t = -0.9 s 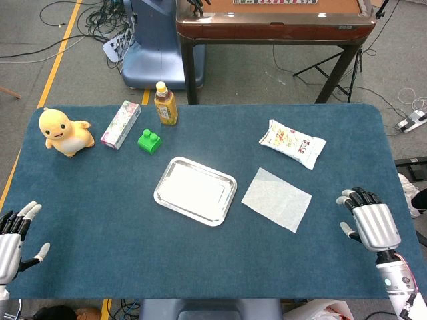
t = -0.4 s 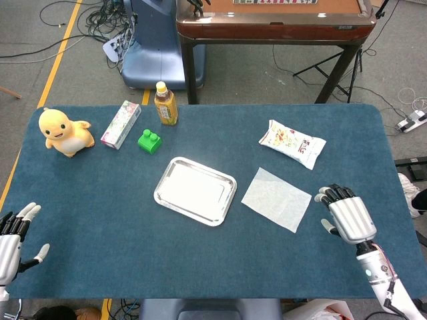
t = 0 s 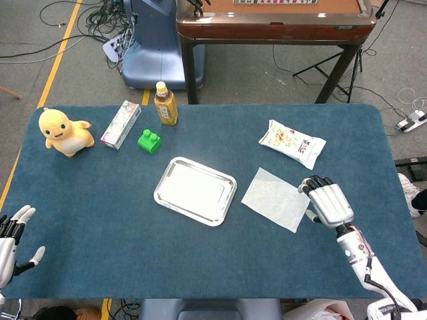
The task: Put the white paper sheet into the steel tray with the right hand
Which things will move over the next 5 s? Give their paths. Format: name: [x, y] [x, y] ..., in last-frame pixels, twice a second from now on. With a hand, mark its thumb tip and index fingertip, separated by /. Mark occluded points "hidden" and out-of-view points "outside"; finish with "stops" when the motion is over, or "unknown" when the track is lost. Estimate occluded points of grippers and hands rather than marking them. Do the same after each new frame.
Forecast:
white paper sheet: [277, 199] [277, 199] [277, 199] [277, 199] [277, 199] [277, 199] [270, 199] [252, 197] [228, 194] [209, 193] [201, 192]
left robot hand: [43, 248]/[34, 209] [42, 249]/[33, 210] [40, 250]/[30, 211] [37, 251]/[26, 212] [35, 251]/[25, 213] [36, 251]/[25, 213] [35, 251]/[24, 213] [31, 253]/[20, 215] [27, 255]/[15, 217] [25, 256]/[12, 218] [24, 257]/[11, 219]
right robot hand: [308, 211]/[300, 191] [306, 201]/[294, 179] [288, 185]/[280, 168] [273, 177]/[267, 165] [267, 175]/[261, 167] [266, 175]/[262, 170] [262, 177]/[260, 173] [243, 176]/[241, 172] [218, 175]/[216, 171] [201, 173]/[200, 169] [197, 171]/[195, 167]

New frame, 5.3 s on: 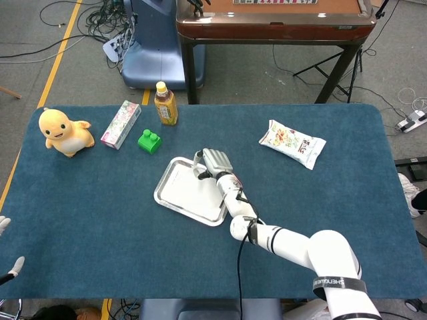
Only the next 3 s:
left robot hand: [23, 258]/[9, 219] [21, 259]/[8, 221] [20, 258]/[6, 219] [25, 252]/[12, 214] [33, 245]/[23, 207] [40, 242]/[31, 204] [46, 242]/[37, 203]
right robot hand: [195, 171]/[194, 167] [194, 175]/[191, 152] [206, 163]/[201, 143] [250, 164]/[245, 141] [304, 183]/[300, 155] [333, 210]/[332, 181] [340, 224]/[339, 195]

